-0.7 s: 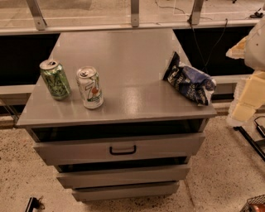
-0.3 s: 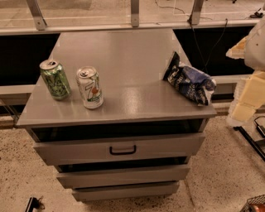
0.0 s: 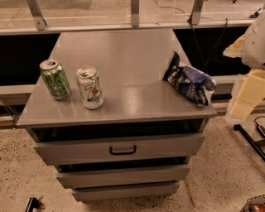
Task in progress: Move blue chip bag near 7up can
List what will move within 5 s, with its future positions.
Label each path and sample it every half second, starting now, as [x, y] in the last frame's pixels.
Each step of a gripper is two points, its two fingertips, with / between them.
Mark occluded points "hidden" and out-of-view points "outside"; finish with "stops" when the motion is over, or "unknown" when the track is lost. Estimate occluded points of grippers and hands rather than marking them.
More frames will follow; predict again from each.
blue chip bag: [190, 81] [190, 81] [190, 81] [190, 81] [190, 81] [188, 79] [187, 77] [182, 73] [169, 66] [157, 60] [146, 60]
robot gripper: [231, 122]/[224, 53] [218, 104]/[218, 43] [207, 94]/[214, 41] [198, 91]/[211, 46] [191, 95]/[206, 55] [188, 92]/[199, 63] [186, 89]/[193, 70] [181, 84]/[185, 73] [171, 78]/[176, 66] [161, 72]/[165, 60] [151, 72]/[155, 60]

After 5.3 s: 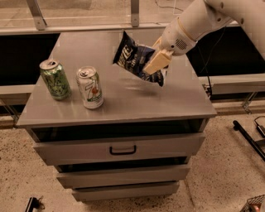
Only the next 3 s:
blue chip bag: [140, 60] [132, 68] [127, 73] [124, 78] [122, 82] stops
robot gripper: [145, 72]/[149, 60] [137, 78]/[141, 65] [133, 83]/[136, 69] [130, 87]/[133, 73] [127, 91]/[130, 76] [133, 97]/[128, 62] [139, 96]/[131, 52]

